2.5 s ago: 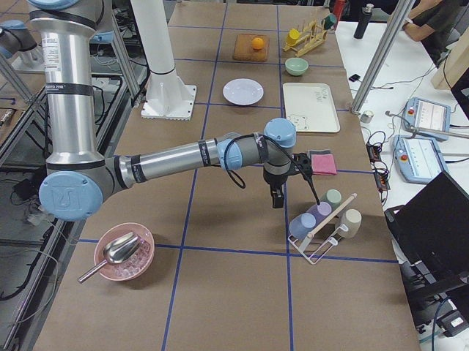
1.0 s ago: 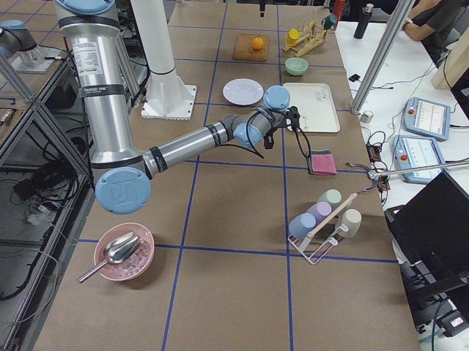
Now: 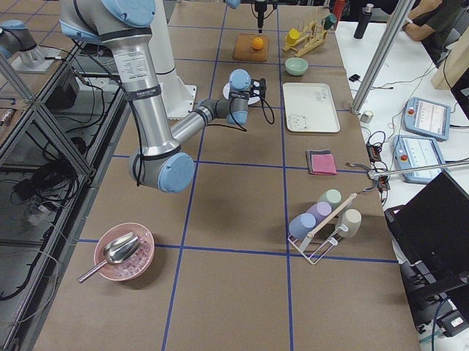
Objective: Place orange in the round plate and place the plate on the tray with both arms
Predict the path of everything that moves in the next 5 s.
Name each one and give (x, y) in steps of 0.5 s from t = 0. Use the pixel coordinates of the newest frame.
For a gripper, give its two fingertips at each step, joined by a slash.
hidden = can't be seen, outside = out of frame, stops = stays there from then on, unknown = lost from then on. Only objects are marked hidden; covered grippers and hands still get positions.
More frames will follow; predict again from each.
orange: (257, 43) (257, 43) (257, 43) (257, 44) (257, 48) (258, 54) (258, 60) (248, 73) (246, 81) (247, 88) (248, 91)
robot's left gripper: (262, 30)/(261, 37) (263, 38)/(262, 45) (261, 41)/(260, 48) (259, 43)/(259, 49) (261, 44)/(261, 50) (264, 49)/(266, 55) (257, 63)/(258, 70) (248, 74)/(250, 81) (246, 74)/(248, 83) (247, 71)/(248, 79) (249, 67)/(251, 75)

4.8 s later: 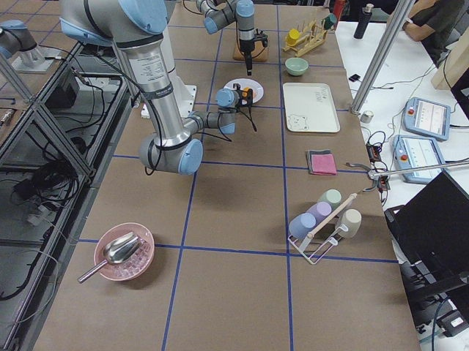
orange: (247, 91) (249, 90) (245, 84) (243, 77) (264, 73) (283, 75) (295, 86) (307, 97) (306, 98) stops
round white plate: (243, 91) (244, 90) (245, 86) (247, 82) (263, 76) (278, 76) (291, 88) (303, 100) stops
robot's left gripper: (249, 69)/(250, 77) (250, 65)/(251, 73) (251, 64)/(252, 72) (254, 60)/(255, 67) (263, 44)/(262, 51) (272, 30)/(268, 38) (274, 26)/(271, 34) (275, 25)/(271, 33) stops
robot's right gripper: (241, 92)/(241, 105) (241, 90)/(241, 101) (243, 89)/(243, 92) (245, 86)/(245, 87) (253, 80)/(253, 81) (277, 80)/(277, 81) (295, 90)/(294, 90) (295, 96)/(295, 98) (294, 98)/(292, 102) (292, 96)/(287, 110) (291, 102)/(291, 116)

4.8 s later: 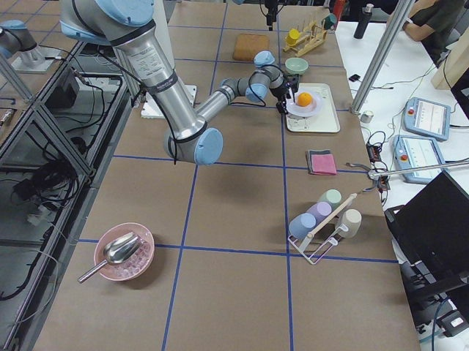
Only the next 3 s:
robot's left gripper: (275, 23)/(272, 32) (272, 16)/(268, 25) (269, 4)/(265, 11) (269, 3)/(265, 10) (268, 5)/(264, 11) stops
robot's right gripper: (290, 98)/(287, 113) (299, 108)/(301, 123) (300, 143)/(306, 160) (285, 179)/(289, 199) (273, 194)/(276, 216) (270, 200)/(273, 222) (270, 200)/(273, 222)

